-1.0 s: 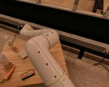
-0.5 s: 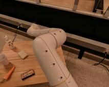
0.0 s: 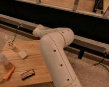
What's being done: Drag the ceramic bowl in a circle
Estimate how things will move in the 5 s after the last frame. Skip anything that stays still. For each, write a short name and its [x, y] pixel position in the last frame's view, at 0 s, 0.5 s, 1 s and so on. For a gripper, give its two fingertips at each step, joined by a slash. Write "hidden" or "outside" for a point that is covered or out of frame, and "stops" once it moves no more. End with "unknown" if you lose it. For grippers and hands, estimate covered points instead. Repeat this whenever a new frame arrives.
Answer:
dark purple ceramic bowl: hidden hidden [53, 55] [51, 57] [49, 60] [45, 63] [39, 64] [34, 64] [30, 64] [29, 63] [29, 61]
robot's right gripper: [53, 47]/[54, 46] [55, 48]/[56, 48] [56, 52]/[57, 52] [56, 55]/[56, 55] [53, 58]/[54, 58] [49, 60]/[50, 59] [44, 60]/[44, 59] [38, 60]/[39, 59] [35, 59]/[36, 59] [33, 57]/[33, 57] [33, 55]/[33, 55]

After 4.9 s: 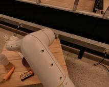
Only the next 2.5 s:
robot's right gripper: [33, 56]/[33, 55] [31, 52]/[32, 51] [34, 49]/[34, 49] [38, 48]/[39, 47] [42, 47]/[43, 47] [44, 48]/[45, 47]

